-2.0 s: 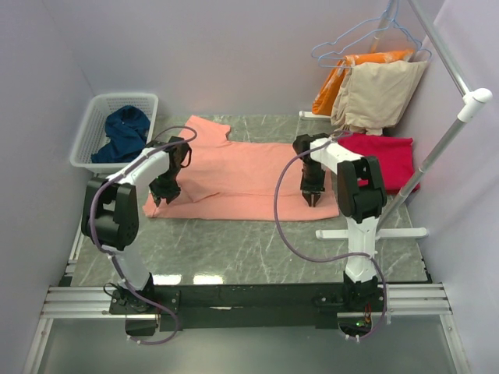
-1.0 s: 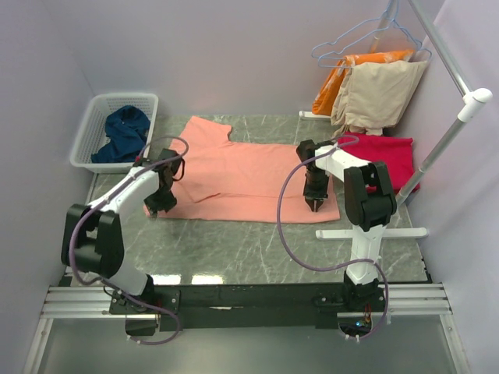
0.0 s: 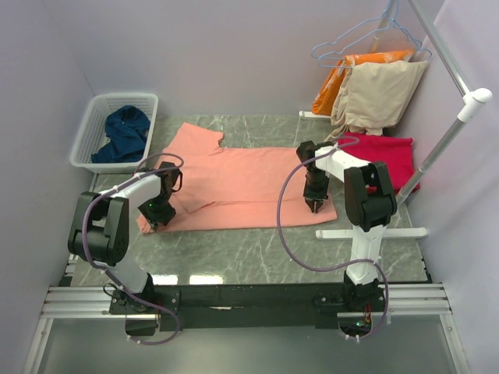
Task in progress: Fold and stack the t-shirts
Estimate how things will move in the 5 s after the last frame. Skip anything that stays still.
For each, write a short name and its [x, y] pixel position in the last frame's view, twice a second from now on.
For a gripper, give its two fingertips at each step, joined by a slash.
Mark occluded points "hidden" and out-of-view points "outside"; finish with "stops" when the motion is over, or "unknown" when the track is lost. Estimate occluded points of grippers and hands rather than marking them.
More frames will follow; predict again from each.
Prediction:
robot's left gripper: [155, 230]/[163, 225] [161, 203]/[171, 197] [179, 208]/[188, 203] [188, 210]/[189, 209] [190, 196]/[190, 196] [201, 176]/[203, 175] [191, 149]/[207, 143] [179, 137]/[194, 129] [176, 127]/[191, 119] [176, 135]/[190, 129] [183, 133]/[183, 133]
robot's right gripper: [315, 212]/[316, 212] [319, 217]/[321, 217] [319, 216]/[320, 216] [319, 216]/[320, 216] [319, 216]/[319, 216] [317, 215]/[317, 215] [316, 190]/[319, 191] [298, 152]/[301, 153] [301, 152]/[303, 153] [301, 150]/[303, 151] [301, 155]/[303, 155]

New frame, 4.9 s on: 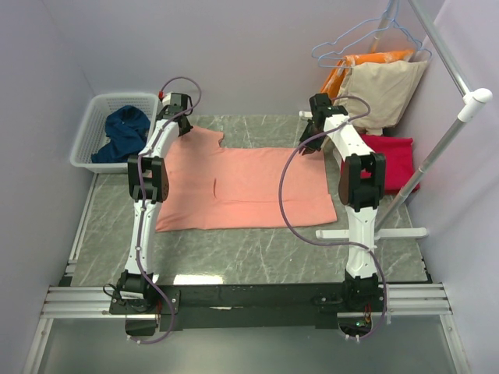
salmon pink t-shirt: [231, 185] [231, 185] [231, 185] [231, 185] [232, 185] [232, 183] [234, 186] [231, 197] [232, 199] stops
robot's left gripper: [183, 134]/[184, 133] [182, 134]/[182, 134] [181, 136]/[181, 136] [181, 138]/[181, 138] [179, 139]/[179, 139] [173, 120]/[173, 120] [166, 128]/[166, 128] [161, 152]/[161, 152] [156, 183]/[156, 183] [151, 195]/[162, 191] [161, 194]/[171, 189]
robot's right gripper: [301, 153]/[302, 154] [317, 153]/[321, 155] [319, 147]/[329, 153] [317, 151]/[320, 153] [320, 156]/[320, 156] [326, 149]/[326, 149] [326, 157]/[326, 157] [328, 179]/[328, 179] [330, 196]/[334, 198] [328, 196]/[335, 199] [293, 191]/[299, 193]

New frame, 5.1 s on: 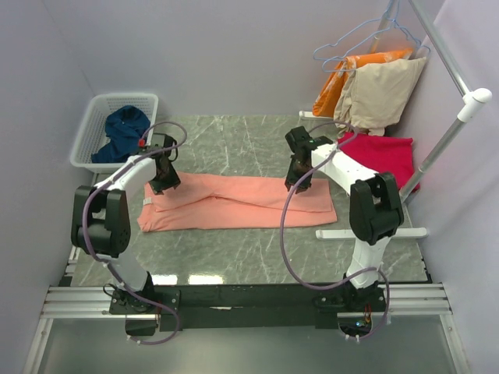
robot's left gripper: [164, 193]/[174, 188] [169, 183]/[178, 179] [187, 174]/[196, 170] [193, 182]/[202, 179] [195, 181]/[198, 180] [197, 182]/[198, 182] [196, 185]/[196, 185] [201, 207]/[201, 207] [200, 227]/[212, 225] [183, 209]/[193, 204] [177, 203]/[186, 198]
robot's right gripper: [290, 190]/[296, 192] [249, 176]/[255, 177] [256, 182]/[261, 183] [268, 183]/[273, 184] [269, 182]/[274, 183] [271, 184]/[275, 185] [273, 185]/[277, 185] [275, 186]/[279, 187] [279, 185]/[282, 186] [283, 186]/[286, 187] [285, 189]/[288, 190]

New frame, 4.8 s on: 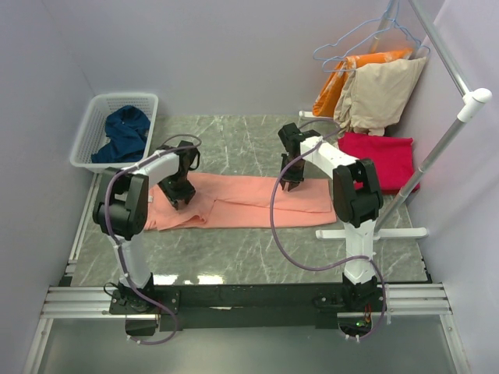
salmon pink t-shirt: [235, 201] [243, 186] [251, 174] [253, 171] [249, 176] [241, 183] [221, 183] stops
robot's left gripper: [176, 209]/[186, 203] [183, 181]/[192, 177] [202, 148]/[212, 142] [209, 133]/[221, 126] [194, 113]/[209, 104] [171, 131]/[189, 121] [145, 169]/[164, 157] [154, 214]/[173, 202] [176, 248]/[188, 239] [187, 251]/[197, 243] [184, 257]/[195, 248]
robot's right gripper: [284, 189]/[288, 190] [285, 190]/[289, 190] [293, 178]/[298, 179] [292, 193]/[301, 193] [285, 217]/[295, 216] [261, 237]/[270, 236] [209, 239]/[216, 238] [236, 216]/[246, 216] [259, 238]/[270, 237] [246, 238]/[257, 239] [243, 247]/[253, 247]

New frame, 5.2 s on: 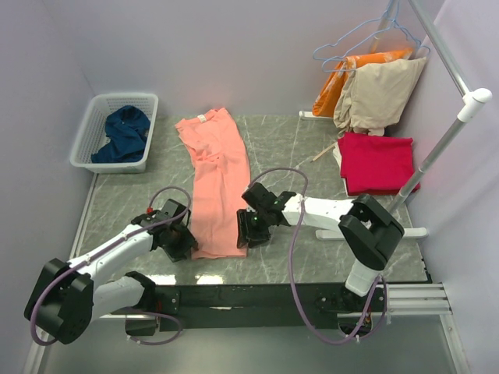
salmon pink t-shirt: [218, 182] [218, 182] [218, 183] [219, 188] [219, 195] [220, 204] [221, 204] [217, 186] [217, 178] stops
robot's left gripper: [186, 256]/[196, 248] [189, 255]/[199, 248] [201, 252]/[201, 252] [197, 256]/[197, 256] [200, 267]/[200, 267] [206, 283]/[206, 283] [210, 266]/[210, 266] [196, 224]/[196, 224] [193, 186]/[193, 186] [179, 170]/[191, 161] [180, 193]/[193, 185]
robot's right gripper: [238, 247]/[248, 246] [241, 253]/[247, 253] [246, 255]/[246, 255] [252, 256]/[252, 256] [259, 260]/[259, 260] [265, 276]/[265, 276] [264, 266]/[264, 266] [259, 222]/[259, 222] [245, 175]/[245, 175] [246, 163]/[252, 165] [255, 181]/[262, 182]

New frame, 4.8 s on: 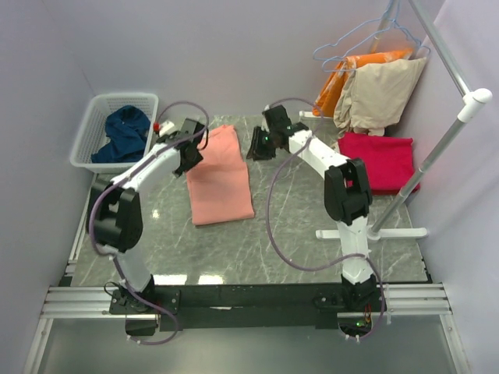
salmon pink t-shirt: [217, 175] [217, 175] [217, 175] [217, 175] [217, 175] [215, 179] [214, 204] [215, 217] [211, 211] [210, 203] [209, 201]
robot's left gripper: [180, 172]/[192, 163] [186, 215]/[196, 207] [192, 221]/[200, 215] [192, 219]/[200, 213] [195, 220]/[200, 216] [202, 224]/[202, 224] [202, 255]/[202, 255] [208, 268]/[208, 268] [201, 249]/[201, 249] [178, 213]/[178, 213] [167, 194]/[167, 194]
robot's right gripper: [247, 159]/[252, 160] [257, 200]/[265, 201] [251, 204]/[258, 204] [247, 212]/[254, 212] [247, 215]/[253, 216] [247, 221]/[247, 221] [256, 236]/[256, 236] [265, 237]/[265, 237] [252, 206]/[252, 206] [235, 182]/[235, 182] [220, 171]/[220, 171]

